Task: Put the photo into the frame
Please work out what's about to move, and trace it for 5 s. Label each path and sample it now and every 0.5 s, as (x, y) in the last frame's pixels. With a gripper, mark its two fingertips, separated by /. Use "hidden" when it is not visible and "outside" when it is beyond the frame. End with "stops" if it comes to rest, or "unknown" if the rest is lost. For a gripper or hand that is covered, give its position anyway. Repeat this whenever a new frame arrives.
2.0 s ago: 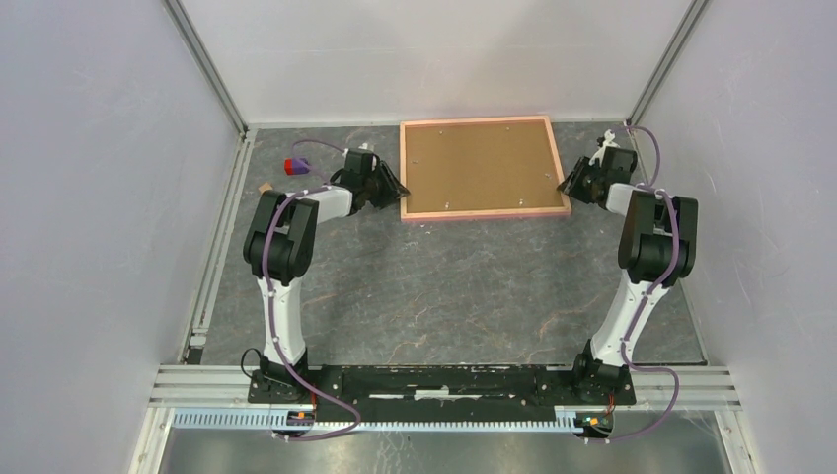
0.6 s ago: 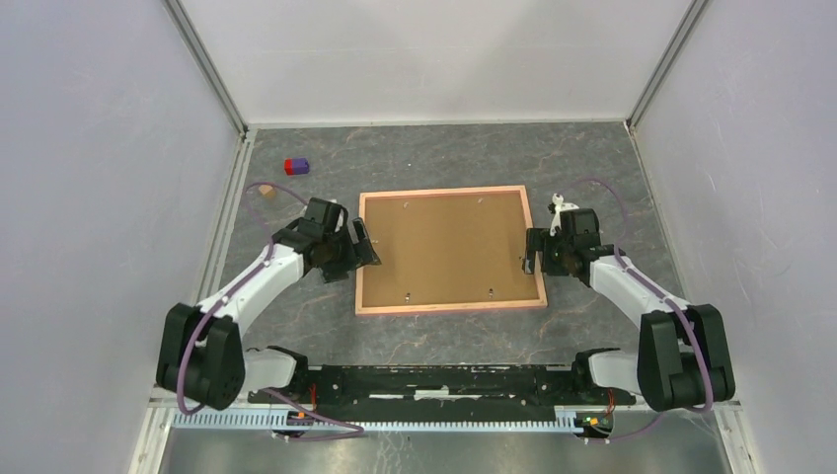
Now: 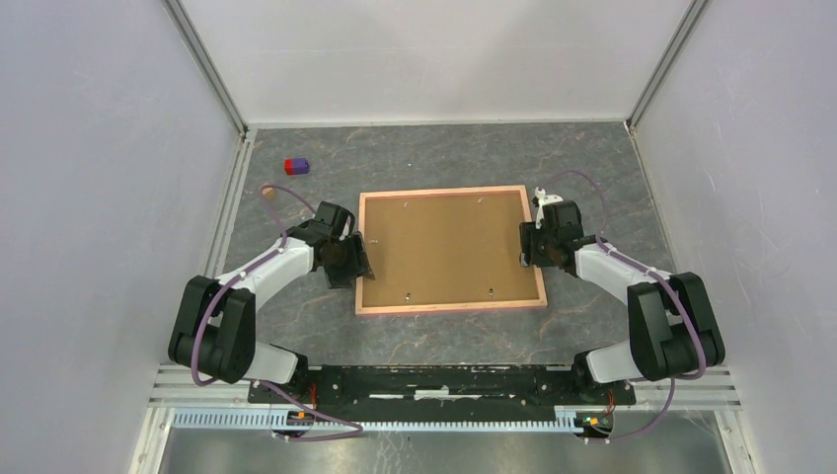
wooden picture frame: (447, 249) (446, 249) (445, 250) (444, 252) (443, 253) (443, 253) (447, 253) (451, 247) (458, 251) (467, 263) (463, 264)
robot's left gripper: (353, 285)/(373, 277) (352, 286)/(372, 279) (353, 288)/(374, 279) (353, 286)/(382, 275) (381, 318)/(409, 308) (404, 329)/(428, 320) (422, 318)/(444, 306) (413, 301)/(428, 287) (410, 282)/(417, 277) (396, 272)/(404, 271) (392, 270)/(399, 269)
robot's right gripper: (522, 258)/(543, 256) (527, 255)/(536, 255) (529, 257)/(533, 257) (522, 268)/(545, 271) (516, 262)/(551, 264) (526, 253)/(544, 255) (531, 261)/(534, 262) (526, 280)/(527, 280) (522, 257)/(546, 258) (525, 257)/(554, 254) (520, 277)/(544, 272)

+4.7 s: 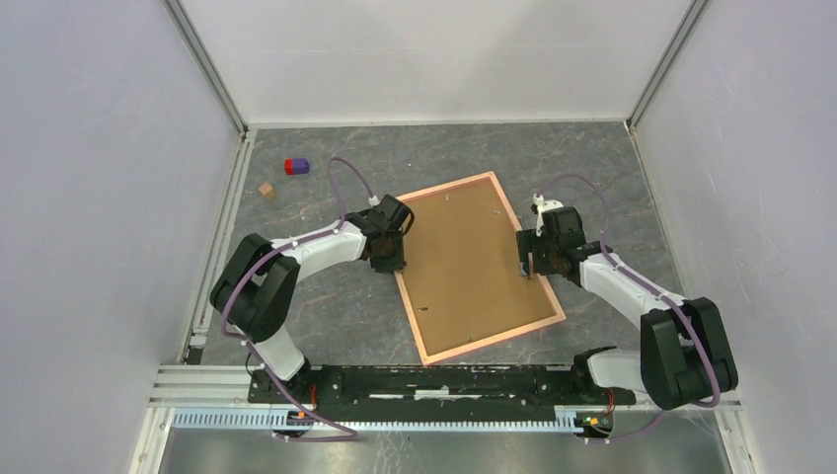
robot's right gripper: (521, 267)/(549, 263) (521, 277)/(542, 273) (528, 274)/(542, 271) (532, 270)/(540, 270) (526, 270)/(542, 269) (529, 274)/(541, 273) (534, 277)/(537, 277) (512, 257)/(542, 253) (502, 221)/(528, 219) (498, 217)/(521, 216) (499, 213)/(518, 212)

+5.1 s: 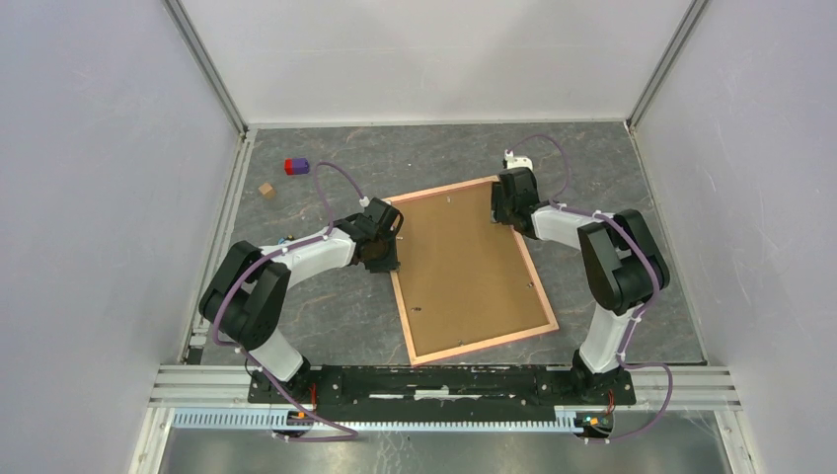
robot's left gripper: (391, 270)/(397, 269) (391, 269)/(397, 269) (390, 270)/(396, 269) (390, 270)/(396, 269) (390, 270)/(396, 269) (381, 269)/(409, 266) (403, 273)/(428, 269) (418, 312)/(443, 298) (430, 305)/(458, 294) (430, 302)/(456, 300) (424, 305)/(447, 309)
robot's right gripper: (499, 212)/(517, 212) (500, 212)/(513, 213) (505, 213)/(513, 214) (497, 216)/(515, 215) (512, 249)/(528, 248) (529, 254)/(529, 254) (531, 257)/(531, 257) (525, 258)/(527, 260) (510, 250)/(542, 254) (511, 258)/(539, 262) (519, 267)/(520, 268)

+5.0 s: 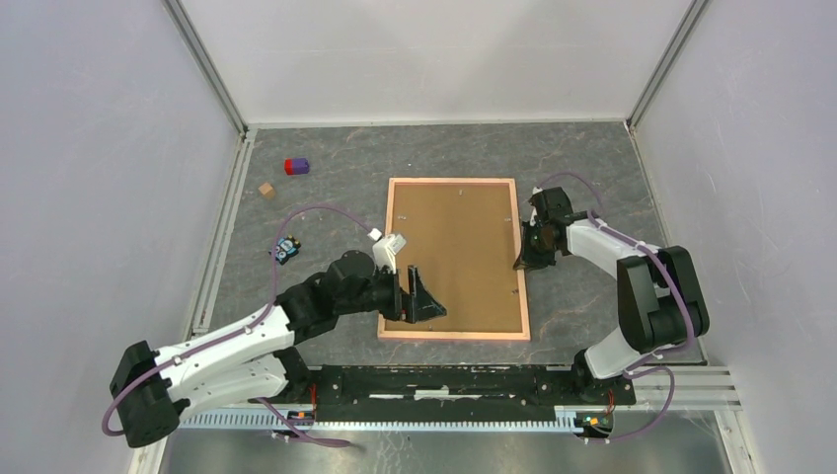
wooden picture frame: (454, 258) (460, 248) (475, 233) (476, 234) (468, 235) (452, 252) stops
robot's left gripper: (422, 307)/(445, 311) (412, 326)/(435, 322) (427, 320)/(453, 304) (447, 307)/(455, 301) (416, 300)/(424, 298) (372, 301)/(379, 302) (377, 298)/(384, 298) stops
robot's right gripper: (520, 268)/(520, 268) (522, 274)/(522, 274) (517, 275)/(523, 281) (527, 254)/(556, 256) (540, 244)/(573, 242) (529, 247)/(562, 243) (526, 238)/(554, 235) (533, 245)/(556, 242) (533, 240)/(553, 239) stops

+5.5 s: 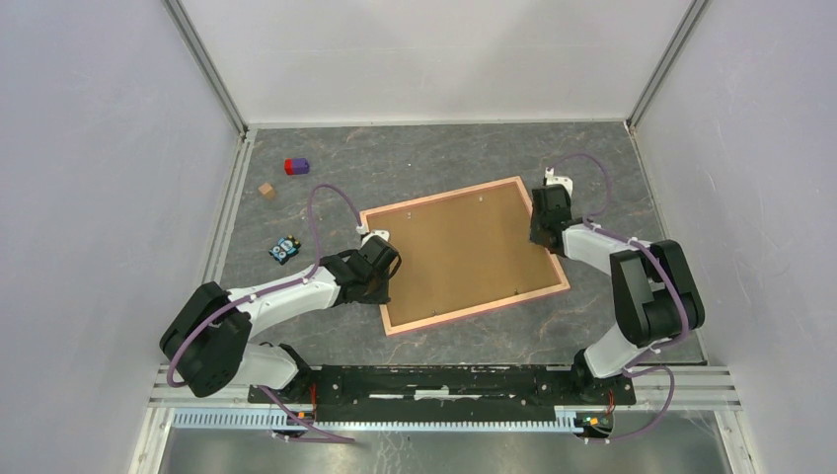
wooden picture frame: (458, 253) (460, 253) (462, 251) (463, 245) (464, 241) (465, 240) (467, 241) (469, 242) (475, 236) (479, 247) (482, 271)
robot's left gripper: (378, 296)/(385, 297) (378, 296)/(385, 297) (379, 294)/(385, 294) (378, 278)/(384, 278) (373, 257)/(401, 258) (413, 307)/(447, 300) (454, 326)/(474, 300) (452, 306)/(460, 285) (447, 288)/(450, 282) (420, 278)/(426, 274) (404, 275)/(411, 274)
robot's right gripper: (538, 234)/(549, 236) (538, 235)/(549, 237) (537, 248)/(560, 250) (551, 264)/(564, 265) (552, 269)/(561, 269) (552, 272)/(559, 272) (556, 275)/(560, 276) (556, 280)/(561, 281) (553, 286)/(561, 288) (556, 256)/(577, 258) (548, 264)/(573, 264)

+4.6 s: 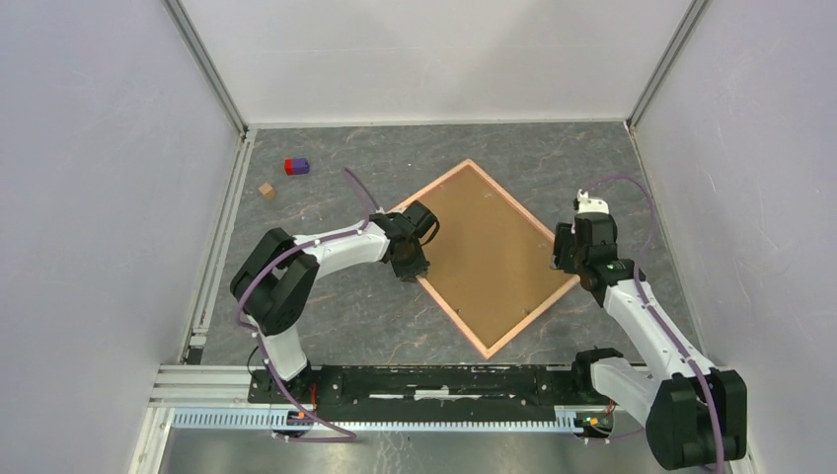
wooden picture frame: (480, 250) (480, 272) (473, 273) stops
robot's left gripper: (417, 279)/(423, 276) (402, 274)/(408, 274) (400, 273)/(406, 273) (396, 264)/(401, 263) stops
robot's right gripper: (556, 255)/(577, 257) (546, 265)/(571, 265) (535, 274)/(557, 272) (532, 279)/(554, 277) (527, 288)/(548, 285) (529, 288)/(549, 286) (532, 284)/(547, 284) (537, 280)/(549, 282) (538, 281)/(549, 283) (541, 284)/(549, 285) (531, 269)/(554, 270)

